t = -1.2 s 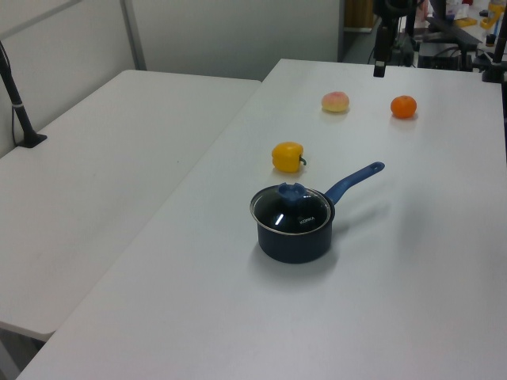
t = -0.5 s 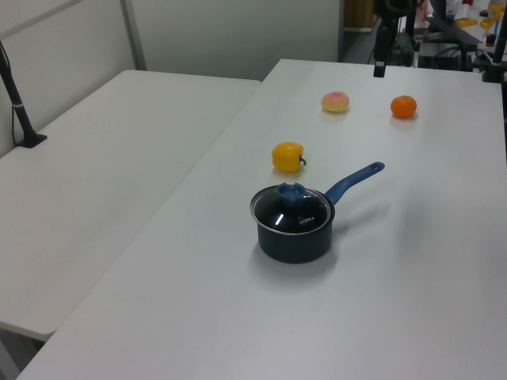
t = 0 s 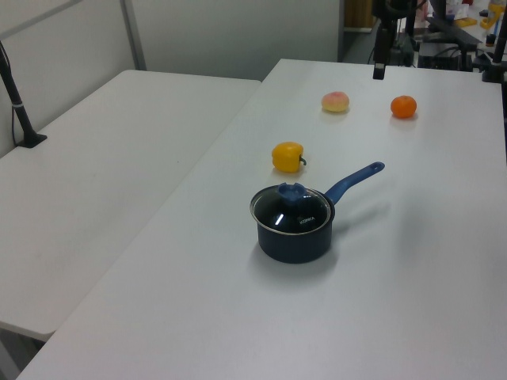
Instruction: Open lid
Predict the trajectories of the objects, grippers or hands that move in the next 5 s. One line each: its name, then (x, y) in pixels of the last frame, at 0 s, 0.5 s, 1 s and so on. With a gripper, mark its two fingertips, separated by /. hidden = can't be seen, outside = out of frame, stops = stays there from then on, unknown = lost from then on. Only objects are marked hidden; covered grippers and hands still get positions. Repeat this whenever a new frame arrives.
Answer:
glass lid with blue knob: (291, 209) (291, 209) (291, 209) (291, 209) (291, 209) (290, 209) (290, 208) (294, 192) (337, 149) (388, 109) (428, 106)
gripper: (383, 65)/(377, 80) (360, 86)/(354, 102) (321, 125)/(315, 143) (299, 161)/(295, 182) (293, 179)/(291, 202) (292, 183)/(291, 206) (291, 190)/(290, 206) (292, 177)/(291, 193) (327, 131)/(326, 146) (388, 84)/(394, 95) (432, 87)/(438, 94)

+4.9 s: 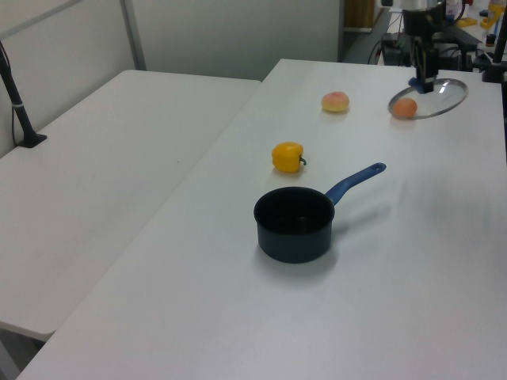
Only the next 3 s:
glass lid with blue knob: (428, 98) (429, 129) (414, 150) (410, 158) stops
gripper: (420, 83)/(426, 92) (425, 115)/(429, 125) (412, 135)/(413, 146) (410, 143)/(411, 154) (413, 118)/(410, 133) (405, 61)/(392, 74) (398, 58)/(384, 70)

